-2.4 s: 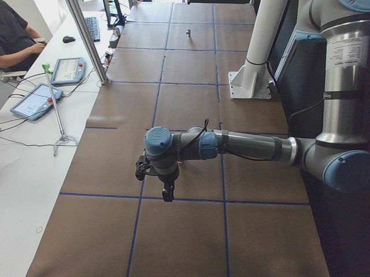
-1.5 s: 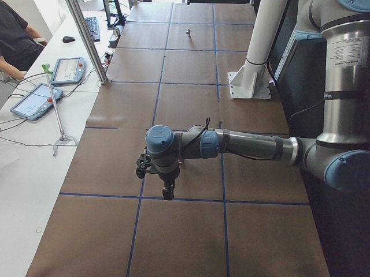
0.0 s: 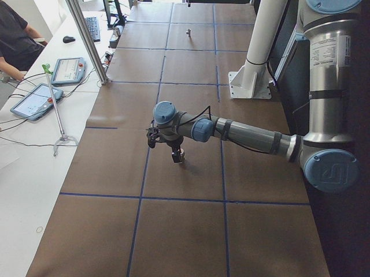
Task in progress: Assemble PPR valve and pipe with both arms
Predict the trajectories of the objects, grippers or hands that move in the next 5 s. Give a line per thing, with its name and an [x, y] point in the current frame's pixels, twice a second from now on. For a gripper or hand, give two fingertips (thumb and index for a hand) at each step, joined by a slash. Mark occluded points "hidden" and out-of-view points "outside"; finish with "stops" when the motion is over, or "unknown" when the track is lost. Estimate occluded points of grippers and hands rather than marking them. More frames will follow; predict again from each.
white and brass PPR valve: [180, 156] [180, 156] [180, 156] [180, 156] [179, 152] [177, 142] [182, 120] [189, 93] [190, 78] [185, 78] [181, 77]
robot's left gripper: [179, 161]/[179, 144] [181, 157]/[181, 142] [182, 159]/[182, 144] [183, 160]/[183, 147] [182, 154]/[182, 148] [180, 144]/[180, 139] [180, 123]/[180, 118] [193, 93]/[192, 88] [191, 76]/[191, 71] [185, 73]/[184, 70] [184, 76]/[183, 72]

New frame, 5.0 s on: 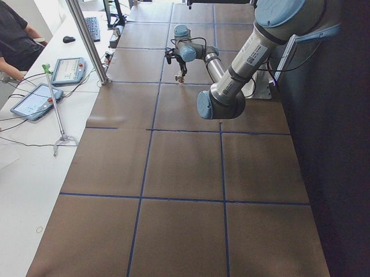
robot's left gripper: [184, 76]/[183, 72] [184, 76]/[183, 72] [185, 77]/[183, 70] [187, 74]/[184, 65] [189, 75]/[186, 65] [189, 76]/[186, 66] [189, 76]/[186, 65] [189, 75]/[186, 65] [189, 76]/[186, 65] [191, 80]/[188, 69] [193, 86]/[189, 75]
robot's right gripper: [190, 11]/[188, 7] [190, 11]/[188, 7] [190, 11]/[188, 7] [189, 13]/[187, 9] [187, 21]/[186, 17] [188, 29]/[189, 25] [190, 33]/[190, 29] [190, 34]/[190, 30] [189, 31]/[189, 30] [187, 33]/[187, 32] [187, 47]/[189, 46]

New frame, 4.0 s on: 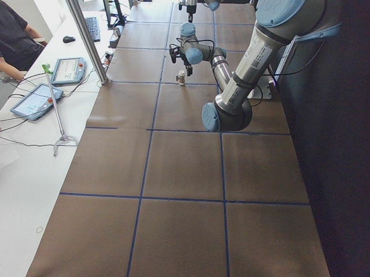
small metal pipe fitting: hidden hidden hidden [183, 53] [183, 61] [182, 64] [182, 67] stops
robot's left gripper: [189, 76]/[186, 66] [192, 81]/[189, 70] [193, 86]/[190, 75] [194, 92]/[190, 81] stops
robot's right gripper: [189, 31]/[189, 30] [187, 34]/[187, 33] [187, 48]/[188, 47] [184, 59]/[186, 58] [184, 64]/[186, 62] [183, 65]/[185, 64] [182, 66]/[184, 64] stops

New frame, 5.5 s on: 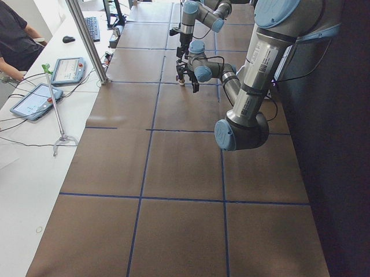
hand on the left: [25, 73]/[24, 79] [25, 73]/[24, 79] [25, 73]/[24, 79] [25, 73]/[24, 79] [25, 73]/[24, 79] [25, 73]/[24, 78] [26, 72]/[24, 78] [26, 71]/[24, 77] [27, 71]/[27, 76] [27, 70]/[30, 74] [28, 70]/[32, 73]
hand on the right: [42, 44]/[46, 46] [42, 44]/[46, 46] [42, 44]/[46, 46] [42, 44]/[46, 46] [42, 44]/[46, 46] [48, 38]/[51, 38] [53, 32]/[57, 30] [59, 26]/[62, 22] [61, 25]/[64, 21] [62, 24]/[67, 21] [63, 23]/[68, 21]
robot's left gripper: [195, 93]/[192, 81] [192, 98]/[190, 87] [183, 116]/[185, 104] [173, 133]/[179, 121] [172, 155]/[180, 140] [174, 181]/[181, 163] [181, 201]/[185, 180] [184, 208]/[186, 187] [184, 215]/[186, 193] [182, 214]/[185, 192] [181, 213]/[184, 192]
robot's right gripper: [180, 63]/[185, 60] [181, 44]/[186, 41] [181, 27]/[183, 23] [183, 12]/[183, 8] [186, 5]/[185, 0] [188, 2]/outside stops

